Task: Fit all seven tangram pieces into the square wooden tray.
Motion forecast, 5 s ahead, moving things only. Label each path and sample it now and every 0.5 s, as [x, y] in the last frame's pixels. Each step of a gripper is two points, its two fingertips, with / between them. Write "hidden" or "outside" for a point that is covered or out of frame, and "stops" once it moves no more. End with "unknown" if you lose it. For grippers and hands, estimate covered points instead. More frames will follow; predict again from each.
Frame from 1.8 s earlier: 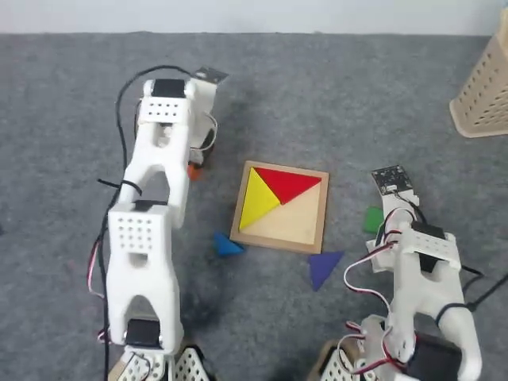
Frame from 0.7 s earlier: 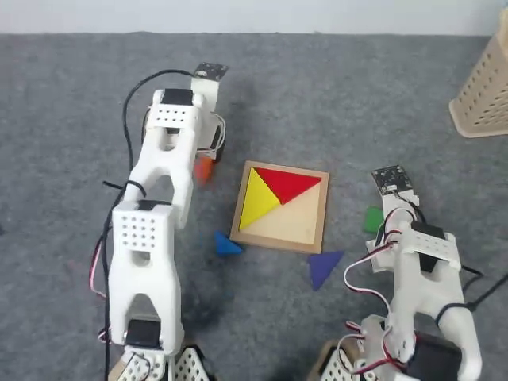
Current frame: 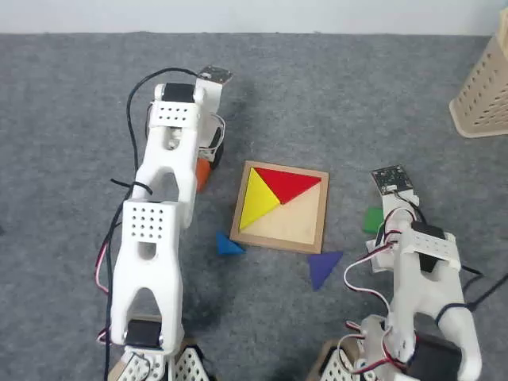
orange parallelogram: [201, 171] [197, 174] [195, 176] [190, 179] [245, 198] [286, 206] [303, 210] [304, 210] [304, 210] [302, 212] hidden
left gripper: [190, 162]/[214, 168] [184, 162]/[203, 171] [183, 171]/[203, 180] [182, 177]/[201, 187] [237, 195]/[256, 206] [278, 204]/[297, 215] [294, 205]/[316, 217] [258, 176]/[282, 184] [173, 183]/[197, 185] [137, 227]/[159, 228] [133, 237]/[154, 237]
right gripper: [381, 255]/[394, 252] [381, 255]/[394, 252] [381, 255]/[394, 252] [381, 255]/[394, 252] [381, 255]/[394, 252] [381, 255]/[394, 252] [381, 255]/[394, 252] [381, 255]/[394, 252] [360, 238]/[373, 233] [316, 211]/[328, 204] [300, 215]/[312, 207]

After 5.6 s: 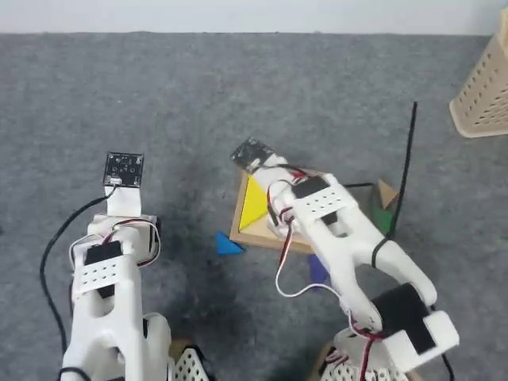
orange parallelogram: hidden [299, 219] [300, 221] hidden hidden [273, 228] [271, 228] [269, 228] [272, 233] [287, 246] [287, 246]
square wooden tray: [280, 207] [280, 207] [280, 207] [280, 207] [280, 207] [280, 207] [280, 207] [280, 207] [282, 211] [287, 221] [287, 221]
large red triangle: [286, 183] [286, 183] [286, 183] [286, 183] [286, 183] [286, 183] [286, 183] [286, 183] [283, 186] [276, 195] [276, 195]
large yellow triangle: [257, 200] [257, 200] [257, 200] [257, 200] [257, 200] [257, 200] [257, 200] [257, 200] [258, 207] [261, 226] [261, 226]
right gripper: [288, 229]/[302, 221] [296, 212]/[309, 203] [301, 220]/[313, 212] [286, 231]/[299, 222] [278, 231]/[291, 222] [271, 232]/[283, 222] [280, 229]/[292, 221] [297, 226]/[311, 220] [313, 220]/[326, 215] [321, 208]/[334, 202] [338, 196]/[354, 190]

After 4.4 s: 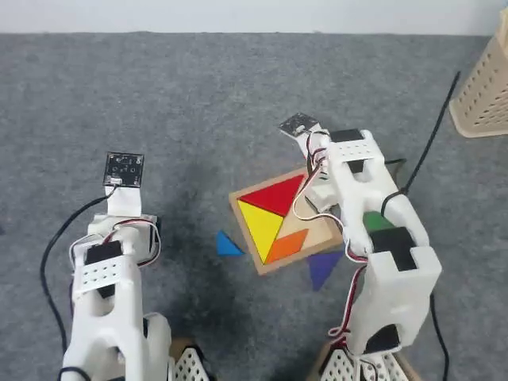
small brown triangle: hidden hidden hidden hidden hidden [387, 193] [388, 198] [354, 201] [376, 211] [390, 211] hidden
right gripper: [320, 212]/[333, 206] [323, 196]/[337, 190] [379, 194]/[401, 188] [371, 192]/[398, 185] [378, 194]/[400, 188] [378, 197]/[400, 191] [380, 199]/[398, 196] [346, 201]/[364, 195] [369, 209]/[386, 205] [381, 207]/[398, 203] [349, 212]/[367, 206]

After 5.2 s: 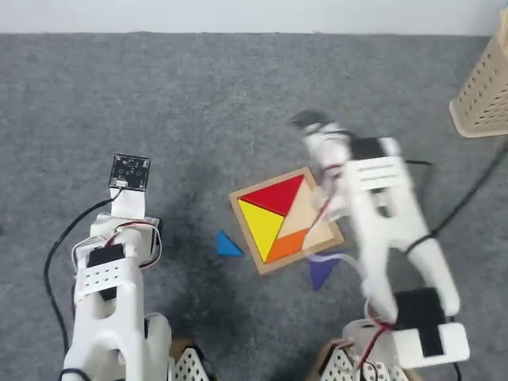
small brown triangle: hidden [395, 214] hidden hidden hidden [295, 221] hidden hidden [292, 226] [292, 226] [292, 219]
right gripper: [329, 218]/[348, 210] [388, 214]/[406, 206] [385, 219]/[399, 207] [382, 200]/[396, 188] [336, 186]/[348, 172] [308, 216]/[314, 201] [291, 233]/[295, 217] [294, 225]/[300, 209] [308, 194]/[322, 182] [314, 196]/[331, 188] [313, 193]/[330, 188]

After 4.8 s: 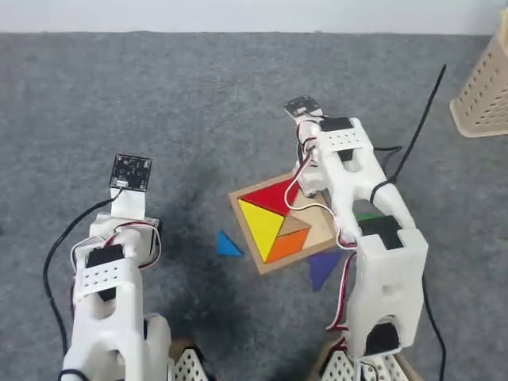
orange parallelogram: [287, 246] [283, 226] [282, 213] stops
square wooden tray: [287, 221] [288, 203] [291, 191] [295, 190] stops
large red triangle: [276, 195] [283, 178] [292, 168] [299, 167] stops
large yellow triangle: [261, 226] [263, 204] [267, 188] [271, 185] stops
small brown triangle: [292, 226] [291, 209] [293, 198] [297, 197] hidden [297, 197] stops
green square: [369, 229] hidden hidden hidden [369, 229] [369, 229] [369, 229] [369, 229] [369, 229] [366, 224] [362, 217]
left gripper: [135, 237]/[156, 239] [135, 237]/[156, 239] [135, 237]/[156, 239] [135, 237]/[156, 239] [118, 241]/[138, 242] [93, 247]/[113, 246] [99, 246]/[119, 246] [114, 243]/[134, 246] [129, 240]/[149, 245] stops
right gripper: [311, 198]/[329, 190] [317, 186]/[332, 184] [326, 174]/[340, 174] [318, 180]/[332, 177] [263, 220]/[278, 211] [216, 252]/[231, 240] [232, 256]/[251, 243] [286, 246]/[311, 239] [341, 237]/[372, 234] [350, 222]/[380, 219] [348, 205]/[375, 201]

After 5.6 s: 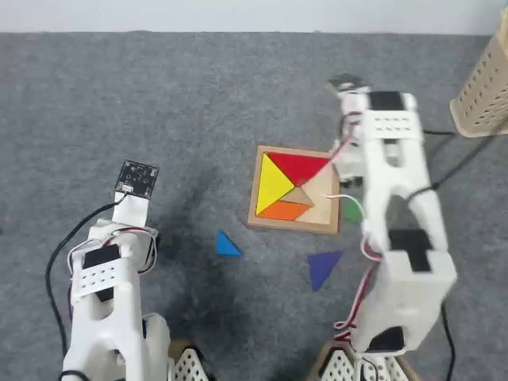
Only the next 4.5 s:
green square: [357, 210] [359, 213] hidden [355, 202] [314, 178] [313, 184] [313, 185] [312, 187] [312, 188] hidden
right gripper: [346, 185]/[368, 180] [351, 210]/[373, 202] [347, 227]/[366, 206] [344, 208]/[366, 196] [302, 185]/[325, 173] [302, 191]/[325, 178] [302, 191]/[325, 179] [302, 191]/[326, 180] [291, 186]/[314, 174] [292, 226]/[314, 213]

